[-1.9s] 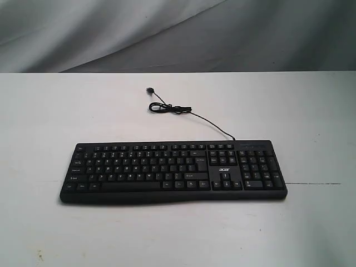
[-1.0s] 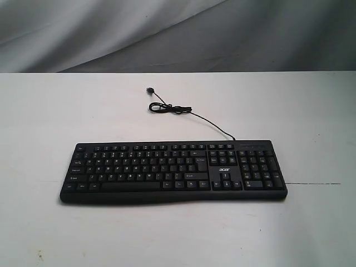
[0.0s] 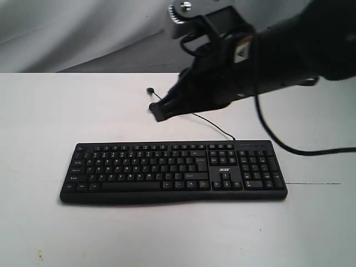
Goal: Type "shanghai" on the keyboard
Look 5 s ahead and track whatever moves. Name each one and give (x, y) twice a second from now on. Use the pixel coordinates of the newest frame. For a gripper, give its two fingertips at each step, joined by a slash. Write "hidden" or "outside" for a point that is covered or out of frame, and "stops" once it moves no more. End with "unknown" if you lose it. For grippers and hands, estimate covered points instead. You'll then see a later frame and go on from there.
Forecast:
robot's right gripper: (169, 97)/(169, 97) (96, 147)/(96, 147) (92, 150)/(92, 150) (80, 153)/(80, 153) (89, 165)/(89, 165) (91, 165)/(91, 165) (94, 166)/(94, 166) (95, 168)/(95, 168) (111, 152)/(111, 152) (133, 161)/(133, 161) (131, 162)/(131, 162)

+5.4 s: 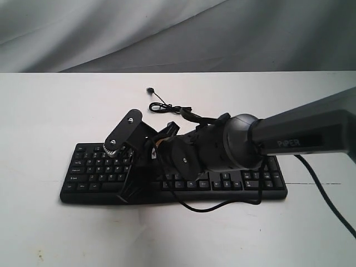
robot's right gripper: (132, 163)/(132, 163) (133, 167)/(133, 167) (96, 150)/(96, 150) (78, 163)/(78, 163) (80, 166)/(80, 166) (84, 173)/(84, 173) (93, 156)/(93, 156) (135, 170)/(135, 170) (135, 170)/(135, 170) (137, 176)/(137, 176) (126, 158)/(126, 158)

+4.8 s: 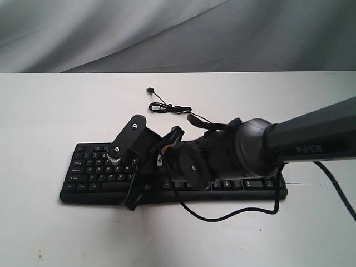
robot's right gripper: (135, 169)/(135, 169) (122, 162)/(122, 162) (122, 162)/(122, 162) (123, 167)/(123, 167) (124, 157)/(124, 157) (131, 158)/(131, 158) (132, 163)/(132, 163) (133, 166)/(133, 166) (102, 155)/(102, 155) (81, 164)/(81, 164) (82, 166)/(82, 166)

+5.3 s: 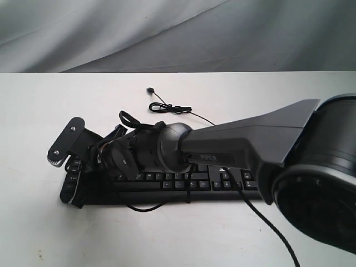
robot's right gripper: (84, 171)/(84, 171) (88, 162)/(88, 162) (138, 149)/(138, 149) (151, 152)/(151, 152) (151, 155)/(151, 155) (147, 155)/(147, 155) (183, 95)/(183, 95) (273, 120)/(273, 120) outside outside outside

